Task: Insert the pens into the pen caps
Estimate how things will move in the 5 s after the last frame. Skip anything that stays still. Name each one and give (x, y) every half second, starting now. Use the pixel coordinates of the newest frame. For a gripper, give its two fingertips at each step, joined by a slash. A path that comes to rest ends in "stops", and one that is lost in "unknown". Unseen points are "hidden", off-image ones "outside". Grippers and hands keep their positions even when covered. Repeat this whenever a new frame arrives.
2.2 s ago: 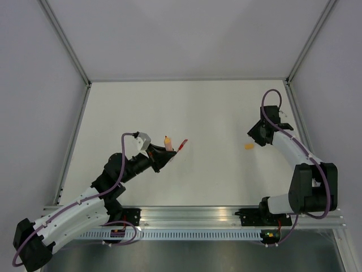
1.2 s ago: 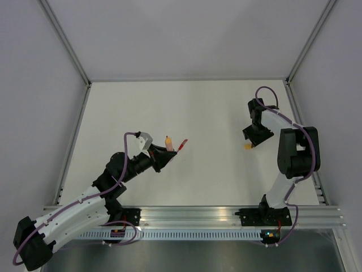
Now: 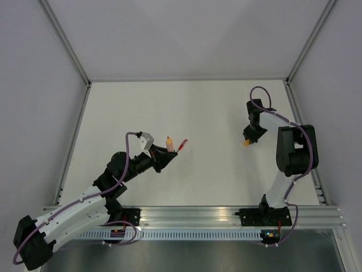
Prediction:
orange highlighter pen: (170, 146) (173, 148) (177, 149) (179, 150) (179, 150) (178, 150) stops
orange highlighter cap: (247, 143) (241, 141) (221, 134) (192, 130) (179, 132) (176, 136) (176, 136) (176, 137) (177, 135) stops
robot's left gripper: (176, 150)/(177, 152) (177, 152)/(178, 153) (182, 156)/(183, 157) stops
robot's right gripper: (249, 141)/(251, 143) (244, 140)/(247, 142) (220, 122)/(223, 123) (185, 127)/(189, 126) (175, 128)/(179, 127) (174, 133)/(178, 132) (175, 132)/(179, 131) (173, 134)/(177, 133) (176, 131)/(180, 130) stops

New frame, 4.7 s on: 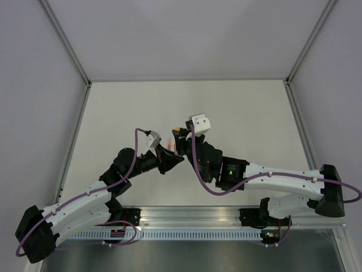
orange highlighter pen: (177, 147) (177, 148) (176, 150) (176, 152) (176, 152) (176, 153) (178, 156) (179, 163) (180, 166) (179, 171) (178, 169)
orange highlighter cap: (177, 133) (176, 135) (177, 140) (175, 142) (175, 143) (175, 144) (176, 147) (177, 156) (178, 160) (177, 165) (175, 162)
robot's left gripper: (183, 156)/(184, 157) (182, 156)/(183, 157) (181, 159)/(182, 161) (180, 161)/(181, 162) (182, 159)/(183, 161) (183, 159)/(184, 160) (185, 162)/(185, 164) (187, 169)/(187, 171) (187, 173)/(187, 175) (186, 180)/(186, 182) (187, 175)/(186, 177)
robot's right gripper: (175, 129)/(179, 128) (174, 132)/(177, 131) (174, 137)/(178, 137) (173, 140)/(177, 140) (168, 146)/(178, 143) (169, 149)/(184, 141) (170, 151)/(185, 140) (169, 147)/(180, 137) (170, 148)/(171, 147) (176, 156)/(176, 156) (187, 164)/(190, 162)

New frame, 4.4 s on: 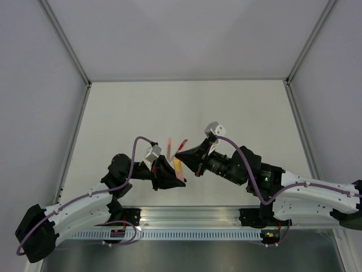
orange highlighter pen: (179, 172) (178, 169) (178, 168) (178, 169) (179, 171) (180, 171) (182, 172) (183, 173) (183, 175) (184, 170) (182, 162)
orange highlighter cap: (177, 165) (175, 162) (174, 161) (174, 161) (175, 163) (178, 164) (181, 165) (183, 167) (184, 168) (185, 162) (182, 154)
robot's left gripper: (186, 181)/(186, 183) (187, 175)/(186, 177) (187, 176)/(187, 178) (187, 177)/(186, 179) (187, 178)/(186, 180) (187, 179)/(186, 181) (186, 177)/(186, 179) (187, 176)/(187, 178) (187, 175)/(187, 177) (189, 169)/(189, 171) (187, 161)/(188, 163)
robot's right gripper: (175, 155)/(175, 155) (185, 166)/(186, 165) (185, 158)/(193, 146) (167, 159)/(175, 146) (167, 158)/(169, 155) (170, 160)/(172, 158) (175, 160)/(176, 158) (175, 162)/(176, 160) (177, 165)/(179, 163) (180, 158)/(182, 156) (185, 154)/(195, 143)

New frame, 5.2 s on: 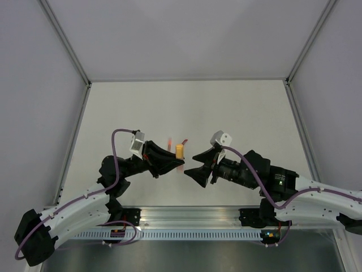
orange highlighter pen: (180, 161) (176, 161) (174, 160) (180, 160) (178, 165) (177, 168) (177, 168) (181, 171) (183, 170) (185, 168) (185, 166)
orange highlighter cap: (179, 152) (174, 153) (172, 152) (177, 152) (174, 158) (172, 161) (173, 162) (176, 166) (178, 164) (180, 163) (180, 162)
robot's left gripper: (184, 158)/(184, 160) (181, 158)/(181, 160) (175, 161)/(175, 163) (173, 152)/(174, 168) (175, 139)/(179, 153) (179, 153)/(179, 155) (179, 152)/(179, 153) (185, 158)/(184, 159) (189, 156)/(188, 157) stops
robot's right gripper: (184, 170)/(192, 158) (169, 175)/(174, 166) (164, 171)/(165, 169) (173, 169)/(174, 166) (172, 179)/(173, 177) (175, 179)/(176, 177) (174, 177)/(175, 175) (179, 180)/(179, 178) (179, 178)/(180, 175) (181, 174)/(182, 172) (180, 170)/(181, 168)

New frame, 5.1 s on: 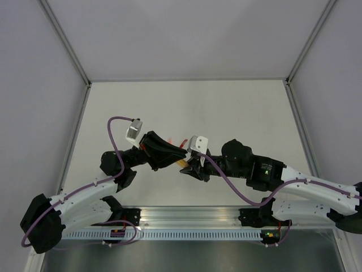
orange highlighter pen: (186, 165) (188, 162) (191, 159) (198, 154) (204, 145) (197, 147) (190, 153) (183, 159) (180, 162) (178, 163) (177, 164)
orange highlighter cap: (180, 162) (182, 158) (185, 155) (191, 149) (200, 137) (193, 141) (186, 148) (177, 155) (174, 158) (173, 158) (172, 160)
robot's left gripper: (188, 153)/(188, 155) (189, 150)/(188, 152) (189, 138)/(189, 148) (183, 140)/(185, 153) (196, 154)/(194, 166) (181, 149)/(181, 165) (182, 145)/(184, 159) (183, 153)/(183, 163) (183, 158)/(183, 164) (181, 154)/(181, 164) (179, 157)/(179, 159)
robot's right gripper: (179, 169)/(180, 166) (179, 165)/(180, 162) (180, 159)/(181, 156) (188, 155)/(189, 152) (187, 143)/(188, 141) (186, 147)/(187, 144) (178, 163)/(179, 160) (173, 167)/(174, 164) (172, 166)/(173, 164) (170, 169)/(171, 167) (169, 171)/(170, 167)

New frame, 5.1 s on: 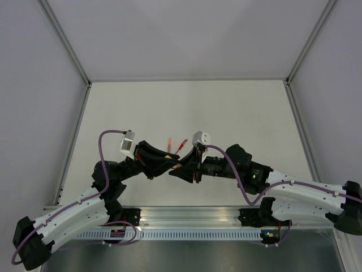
orange highlighter pen: (176, 164) (177, 166) (177, 167) (176, 167) (173, 163) (173, 162) (171, 157) (169, 153) (186, 152) (203, 152) (197, 148)
orange highlighter cap: (171, 160) (172, 160) (171, 162) (170, 162) (167, 157) (166, 156) (165, 152) (162, 147) (181, 146) (202, 146) (196, 144)
robot's left gripper: (179, 157)/(179, 159) (179, 156)/(179, 159) (180, 158)/(180, 160) (179, 159)/(179, 161) (178, 154)/(177, 157) (178, 152)/(177, 155) (178, 148)/(177, 151) (176, 143)/(176, 146) (180, 138)/(183, 154) (168, 140)/(180, 148) (152, 141)/(167, 145)
robot's right gripper: (169, 171)/(170, 167) (170, 177)/(171, 168) (174, 181)/(175, 174) (176, 178)/(176, 177) (172, 173)/(173, 171) (172, 171)/(172, 169) (173, 166)/(173, 164) (170, 162)/(171, 160) (176, 156)/(176, 154) (202, 162)/(203, 161) (194, 157)/(195, 157)

